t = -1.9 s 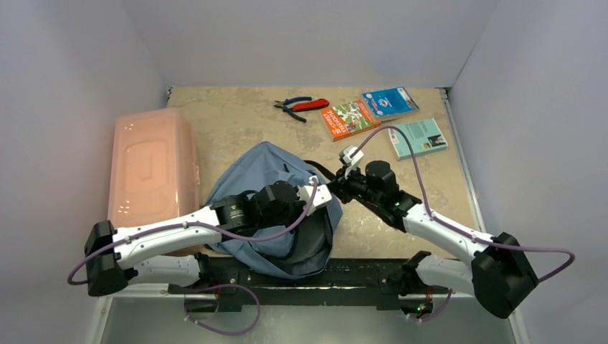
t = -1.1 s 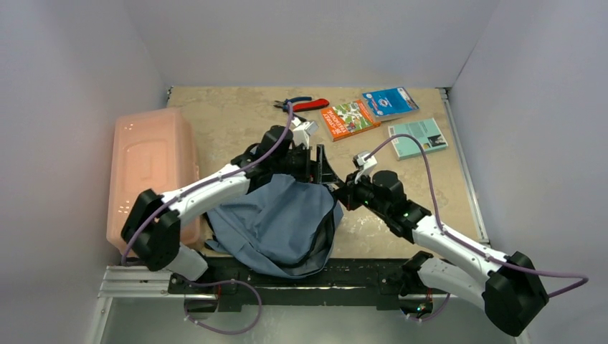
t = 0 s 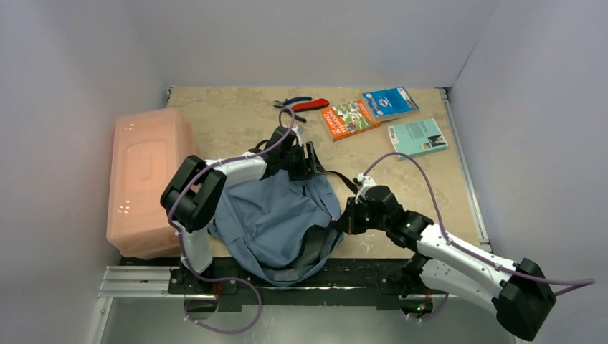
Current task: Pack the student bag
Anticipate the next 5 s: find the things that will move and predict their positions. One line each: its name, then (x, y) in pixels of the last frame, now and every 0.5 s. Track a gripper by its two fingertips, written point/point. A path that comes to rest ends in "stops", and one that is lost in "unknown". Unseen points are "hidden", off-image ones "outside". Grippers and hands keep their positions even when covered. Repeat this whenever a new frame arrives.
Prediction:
blue-grey backpack: (275, 219) (274, 215) (274, 211) stops
robot's left gripper: (311, 177)/(324, 172) (303, 177)/(318, 175) (292, 171)/(305, 164) (283, 159)/(297, 151) (292, 152)/(310, 149) (319, 201)/(328, 208) (320, 214)/(329, 225) (323, 200)/(340, 209) (331, 210)/(343, 215) (339, 215)/(342, 217) (342, 213)/(343, 214)
robot's right gripper: (334, 226)/(335, 226) (337, 227)/(337, 227) (335, 222)/(335, 222) (336, 232)/(336, 232) (333, 220)/(333, 220) (338, 218)/(338, 218) (334, 195)/(344, 197) (349, 204)/(363, 209) (349, 216)/(356, 219) (347, 216)/(355, 219) (333, 224)/(341, 226)

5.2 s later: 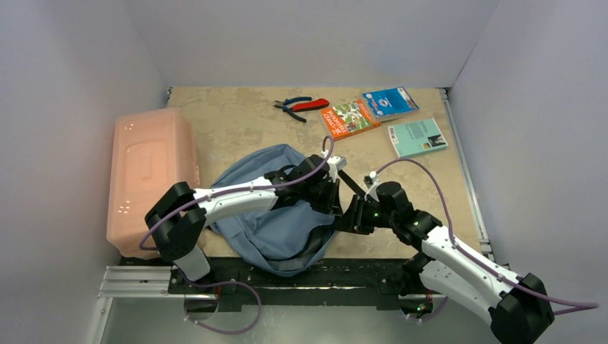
robot's left gripper: (342, 213)/(342, 213) (338, 213)/(339, 213) (337, 214)/(337, 214) (329, 201)/(329, 201) (318, 203)/(319, 203) (329, 199)/(330, 199) (338, 193)/(338, 193) (330, 175)/(330, 175) (319, 171)/(320, 171) (324, 177)/(325, 177) (323, 177)/(324, 177)
robot's right gripper: (333, 226)/(338, 228) (340, 220)/(345, 222) (338, 216)/(341, 217) (344, 213)/(344, 213) (346, 202)/(349, 204) (330, 226)/(339, 226) (332, 225)/(333, 225) (342, 230)/(342, 230) (345, 227)/(355, 229) (341, 197)/(360, 199) (326, 200)/(338, 201)

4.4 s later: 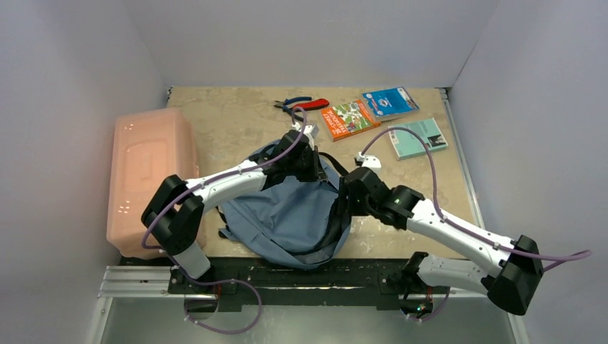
blue-grey backpack: (285, 205) (284, 205) (284, 205) (282, 205) (281, 205) (281, 204) (281, 204) (281, 202) (283, 197) (286, 192) (287, 190)
robot's left gripper: (326, 177)/(327, 177) (324, 177)/(324, 177) (318, 166)/(319, 166) (306, 159)/(309, 159) (293, 166)/(310, 168) (308, 206)/(325, 216) (300, 204)/(318, 215) (291, 194)/(313, 209) (289, 186)/(309, 198) (288, 174)/(289, 174) (296, 176)/(297, 177)
robot's right gripper: (338, 204)/(357, 205) (325, 187)/(343, 187) (334, 211)/(341, 213) (331, 208)/(342, 210) (327, 194)/(346, 195) (327, 214)/(344, 218) (314, 216)/(320, 220) (307, 189)/(307, 190) (295, 172)/(295, 173) (322, 127)/(328, 133) (365, 98)/(377, 115)

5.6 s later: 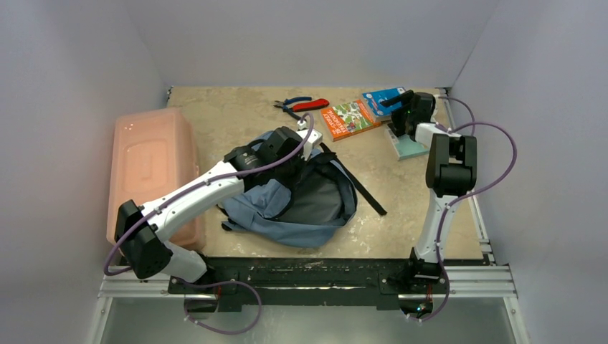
blue book: (389, 103) (389, 103) (388, 101) (386, 102) (380, 123) (370, 155) (337, 184) (316, 191) hidden hidden hidden
robot's right gripper: (382, 103)/(389, 124) (383, 100)/(386, 122) (385, 100)/(383, 117) (384, 113)/(384, 114) (377, 113)/(377, 114) (378, 166)/(379, 167) (353, 195)/(354, 196) (332, 198)/(333, 200) (294, 198)/(295, 199) (280, 184)/(281, 185) (276, 184)/(277, 185)

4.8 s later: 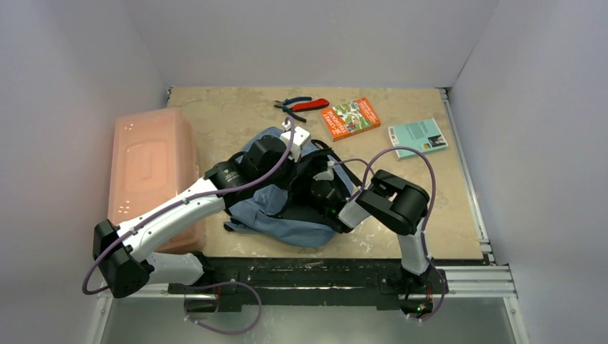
teal paperback book: (418, 138) (418, 138) (418, 138) (418, 138) (418, 138) (418, 138) (419, 136) (420, 135) (410, 145) (395, 167) (386, 167)
robot's left gripper: (296, 172)/(297, 173) (295, 171)/(296, 171) (295, 171)/(296, 171) (295, 169)/(295, 170) (294, 169)/(295, 170) (300, 178)/(301, 178) (304, 183)/(304, 183) (305, 185)/(306, 185) (295, 170)/(309, 179) (329, 144)/(344, 140) (364, 162)/(384, 151)
robot's right gripper: (279, 184)/(280, 185) (269, 188)/(270, 189) (263, 187)/(268, 193) (289, 199)/(303, 200) (360, 161)/(384, 170) (377, 113)/(400, 126) (386, 123)/(407, 130) (392, 134)/(402, 136) (392, 146)/(393, 146) (391, 163)/(391, 163) (384, 165)/(385, 165)

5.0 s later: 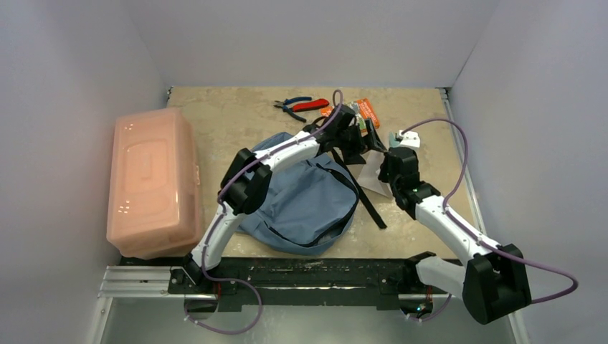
teal paperback book: (386, 167) (379, 168) (374, 141) (368, 114) (353, 109) (328, 141) (325, 159) (322, 147) (318, 154) (300, 146) (289, 132)
robot's left gripper: (366, 162)/(386, 151) (380, 168)/(396, 159) (382, 171)/(386, 169) (377, 146)/(381, 144) (345, 104)/(347, 102) (322, 143)/(322, 143) (314, 155)/(318, 157) (267, 156)/(285, 177) (320, 168)/(326, 195) (312, 158)/(314, 163) (275, 143)/(279, 145)
robot's right gripper: (384, 165)/(385, 165) (381, 167)/(383, 168) (369, 163)/(395, 166) (390, 147)/(419, 156) (360, 138)/(382, 140) (337, 161)/(336, 152) (329, 167)/(328, 166) (327, 147)/(329, 149) (320, 157)/(322, 162) (320, 144)/(331, 160) (316, 160)/(326, 155)

